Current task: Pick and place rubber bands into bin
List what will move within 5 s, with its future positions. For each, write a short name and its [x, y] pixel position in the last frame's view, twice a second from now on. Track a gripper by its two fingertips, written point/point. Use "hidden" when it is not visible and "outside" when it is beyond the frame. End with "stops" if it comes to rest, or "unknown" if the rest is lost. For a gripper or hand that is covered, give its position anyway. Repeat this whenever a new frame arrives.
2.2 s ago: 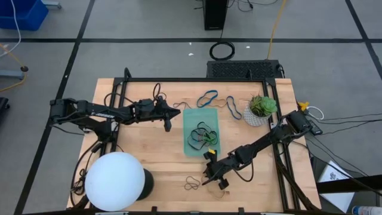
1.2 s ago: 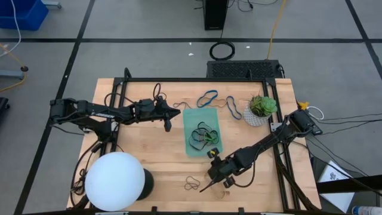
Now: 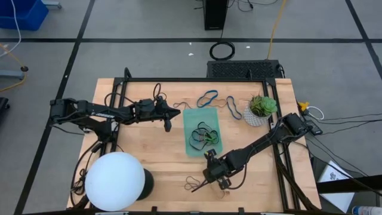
tan rubber band: [215, 188] [215, 188] [215, 188] [214, 180] [205, 153] [202, 133] [204, 129] stops
robot's right gripper: [211, 173]/[209, 170] [208, 177]/[205, 170] [209, 177]/[207, 172] [206, 171]/[206, 171] [200, 141]/[200, 141] [201, 124]/[201, 124] [207, 123]/[207, 123] [207, 123]/[207, 122] [206, 125]/[206, 119] [213, 138]/[213, 131] [223, 144]/[223, 138]

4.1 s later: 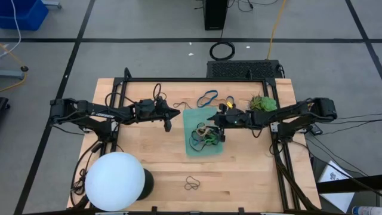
robot's left gripper: [180, 111]/[180, 112] [181, 114]/[182, 115] [184, 116]/[184, 117] [184, 117]/[184, 118] [183, 114]/[184, 121] [189, 131]/[188, 140] [201, 159]/[197, 168] [200, 172]/[195, 180] [197, 176]/[192, 184] stops
robot's right gripper: [206, 126]/[207, 120] [216, 141]/[215, 134] [225, 147]/[224, 140] [230, 147]/[229, 141] stops

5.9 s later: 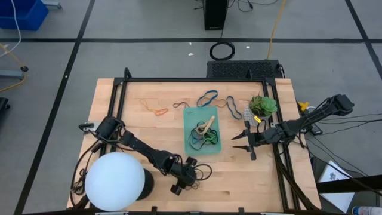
gray rubber band: [192, 183] [192, 184] [192, 184] [192, 183] [193, 182] [196, 150] [201, 130] stops
robot's left gripper: [192, 178]/[189, 185] [192, 180]/[191, 180] [193, 180]/[193, 181] [195, 180]/[195, 180] [198, 175]/[198, 175] [205, 144]/[205, 144] [203, 121]/[203, 121] [202, 126]/[202, 126] [202, 128]/[202, 129] [203, 127]/[204, 128] [202, 123]/[203, 127]

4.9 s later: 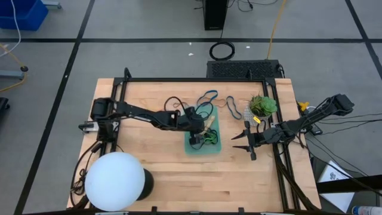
robot's left gripper: [203, 125]/[203, 127] [190, 107]/[194, 113] [164, 96]/[170, 100] [162, 97]/[168, 102] [147, 104]/[153, 107] [145, 106]/[151, 108] [148, 105]/[154, 108] [150, 104]/[153, 111] [152, 107]/[153, 114] [150, 108]/[152, 114] [150, 111]/[152, 115]

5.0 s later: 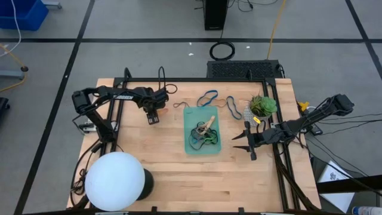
robot's left gripper: [150, 111]/[152, 115] [151, 112]/[151, 112] [154, 109]/[154, 109] [153, 104]/[153, 105] [153, 105]/[154, 106] [152, 105]/[155, 110] [154, 106]/[155, 113] [155, 108]/[155, 114] [153, 110]/[154, 116] [153, 112]/[154, 114] [154, 112]/[154, 112]

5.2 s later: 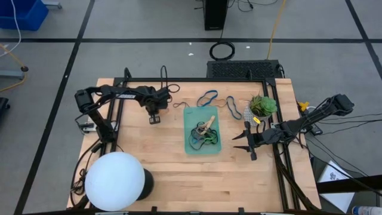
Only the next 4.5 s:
orange rubber band: [162, 112] hidden hidden hidden [176, 116] [181, 118] hidden hidden hidden hidden
robot's left gripper: [154, 112]/[154, 113] [159, 118]/[159, 118] [175, 121]/[175, 121] [186, 119]/[186, 119] [200, 114]/[200, 114] [195, 120]/[195, 120] [190, 124]/[190, 124] stops

